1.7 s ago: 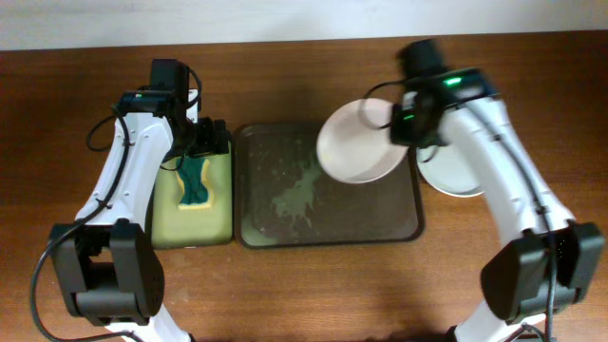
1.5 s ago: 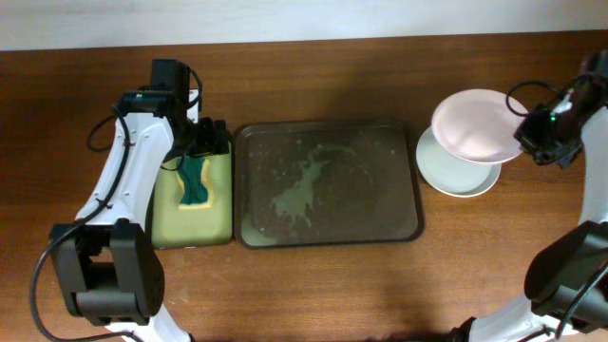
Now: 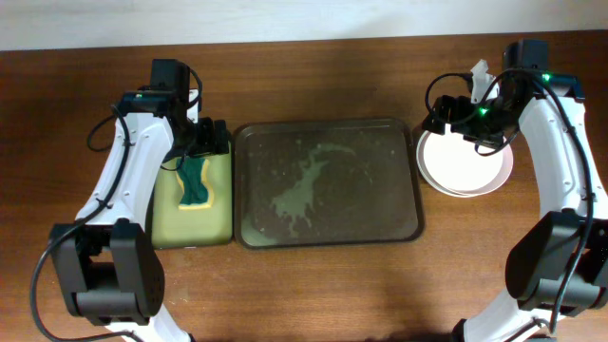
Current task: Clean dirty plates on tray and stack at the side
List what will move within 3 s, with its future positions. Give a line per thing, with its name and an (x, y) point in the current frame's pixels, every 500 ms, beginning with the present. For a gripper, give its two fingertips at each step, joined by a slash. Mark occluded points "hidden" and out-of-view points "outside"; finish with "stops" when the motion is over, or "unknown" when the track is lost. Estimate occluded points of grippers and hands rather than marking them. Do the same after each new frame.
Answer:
robot's left gripper: (181, 158)/(224, 145) (181, 157)/(224, 145) (181, 157)/(225, 145) (181, 157)/(225, 145) (148, 171)/(204, 161) (154, 210)/(202, 207) (162, 220)/(207, 214)
robot's right gripper: (423, 126)/(461, 136) (436, 156)/(503, 135) (420, 203)/(472, 191) (411, 212)/(459, 201) stops

